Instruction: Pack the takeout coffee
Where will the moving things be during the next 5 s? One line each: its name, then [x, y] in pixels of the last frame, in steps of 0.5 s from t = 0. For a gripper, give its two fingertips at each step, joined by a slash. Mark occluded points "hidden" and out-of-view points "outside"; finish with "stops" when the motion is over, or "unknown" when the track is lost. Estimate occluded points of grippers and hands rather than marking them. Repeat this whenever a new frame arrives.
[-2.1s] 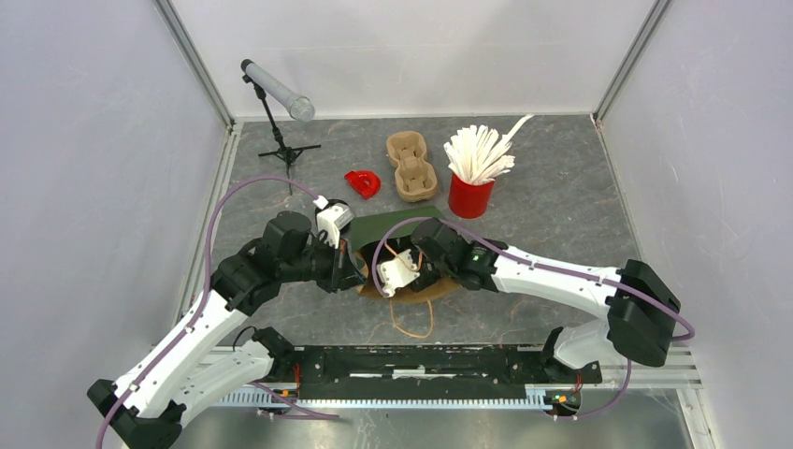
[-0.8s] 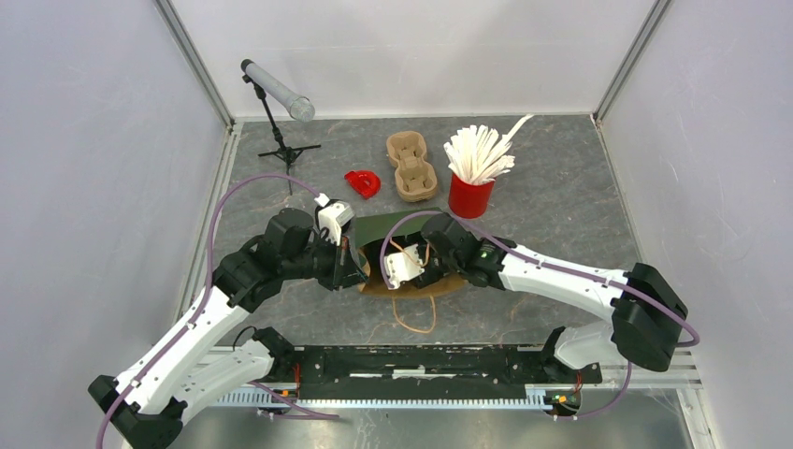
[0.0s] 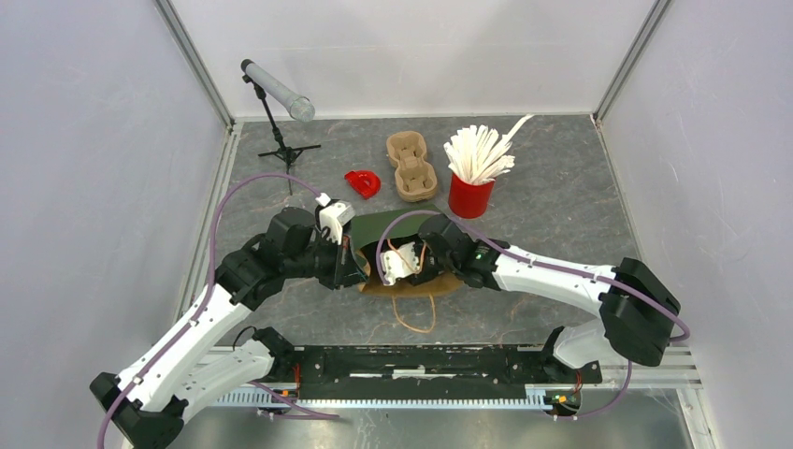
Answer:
robot's right gripper: [426, 254]/[420, 226] [429, 257]/[423, 225] [432, 263]/[424, 230] [430, 267]/[424, 238] [426, 258]/[424, 247] [428, 255]/[427, 249] [422, 257]/[421, 251] [403, 259]/[402, 253] [391, 252]/[391, 247] [389, 253]/[388, 247] [401, 251]/[401, 245]

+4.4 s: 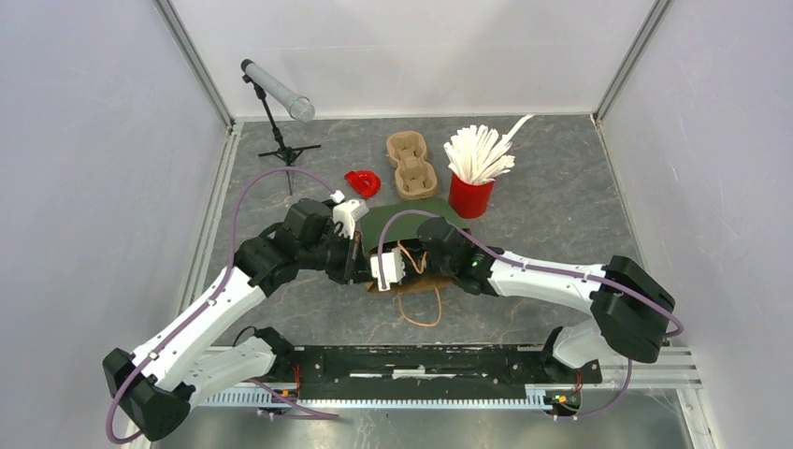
robot's right gripper: [389, 253]/[389, 248] [400, 251]/[400, 244] [396, 251]/[395, 245] [387, 250]/[387, 245] [379, 247]/[379, 242] [378, 242]/[378, 238] [378, 241]/[378, 236] [386, 238]/[386, 234] [396, 239]/[397, 234] [404, 248]/[405, 242] [399, 247]/[399, 240]

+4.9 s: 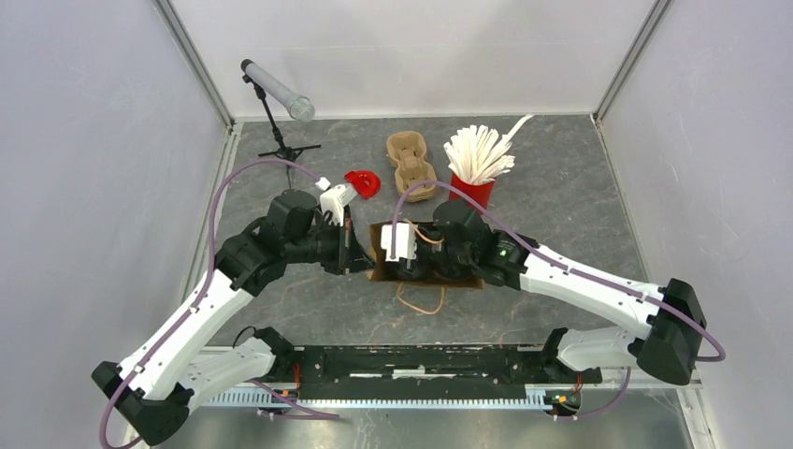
robot's left gripper: [375, 265]/[375, 265] [376, 263]/[376, 263] [377, 263]/[377, 263] [378, 262]/[378, 262] [378, 261]/[378, 261] [379, 261]/[379, 261] [379, 260]/[379, 260] [375, 248]/[385, 249] [356, 211]/[388, 214] [328, 194]/[363, 198] [326, 202]/[361, 206]
robot's right gripper: [399, 246]/[399, 239] [399, 255]/[399, 246] [399, 258]/[400, 241] [400, 266]/[399, 248] [403, 274]/[401, 247] [404, 268]/[402, 244] [403, 249]/[404, 226] [405, 228]/[412, 201] [407, 185]/[425, 159] [481, 122]/[510, 113] [503, 116]/[532, 118]

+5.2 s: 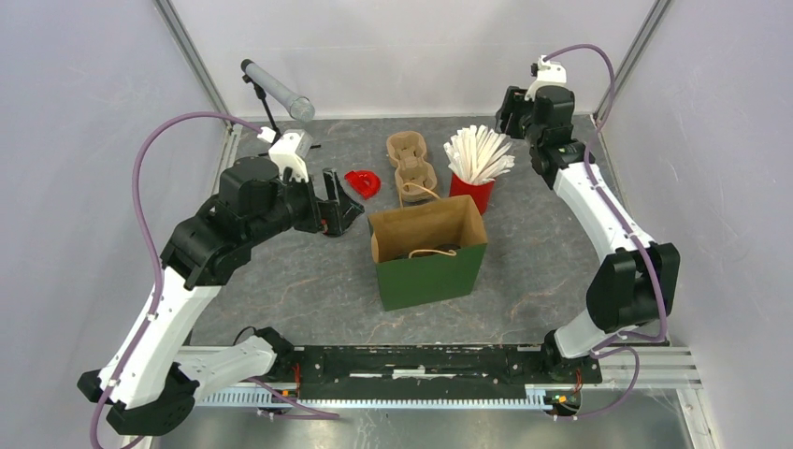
white wrapped straw: [497, 150] [493, 143] [514, 110] [511, 135] [459, 205] [449, 214] stops
robot's right gripper: [501, 113]/[523, 115] [511, 104]/[513, 104] [536, 61]/[537, 61] [543, 90]/[544, 90] [486, 148]/[487, 148] [472, 138]/[487, 137] [498, 140]/[511, 138] [502, 129]/[512, 128] [498, 131]/[502, 131] [501, 131]/[503, 131] [502, 122]/[510, 122]

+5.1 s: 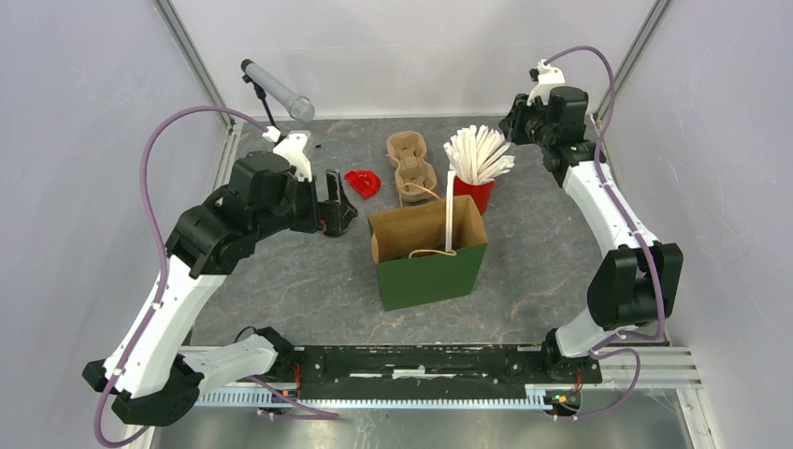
white wrapped straw: [482, 164] [482, 164] [482, 164] [482, 164] [482, 164] [483, 145] [494, 136] [508, 116] [507, 111] [491, 146] [483, 162]
robot's right gripper: [502, 123]/[509, 122] [501, 132]/[507, 131] [498, 125]/[506, 123] [494, 128]/[500, 127] [493, 132]/[498, 131] [498, 105]/[498, 105] [512, 97]/[512, 97] [559, 65]/[559, 65] [536, 79]/[536, 79] [510, 111]/[510, 111] [488, 133]/[493, 132]

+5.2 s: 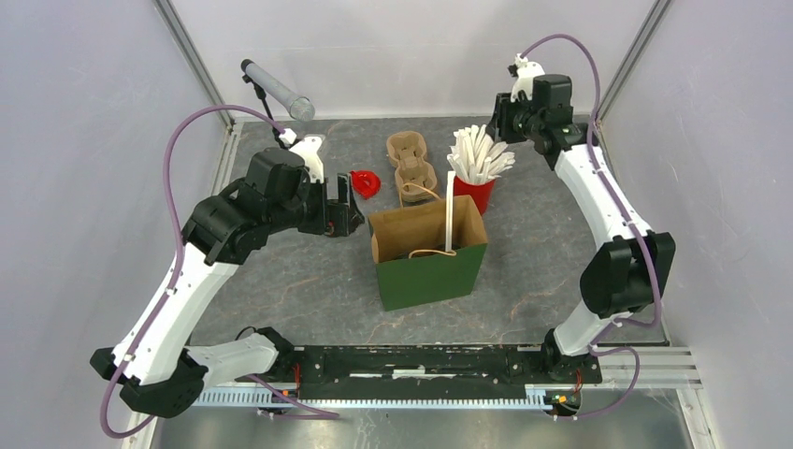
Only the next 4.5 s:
white wrapped straw: [482, 164] [482, 164] [482, 164] [482, 164] [533, 122] [481, 167] [443, 209] [443, 225] [448, 228] [450, 227]
robot's right gripper: [489, 128]/[500, 126] [484, 145]/[500, 141] [480, 159]/[490, 155] [488, 153]/[488, 153] [559, 95]/[559, 95] [533, 153]/[533, 153] [484, 182]/[484, 182] [453, 198]/[457, 194] [459, 168]/[472, 158] [456, 162]/[484, 146]

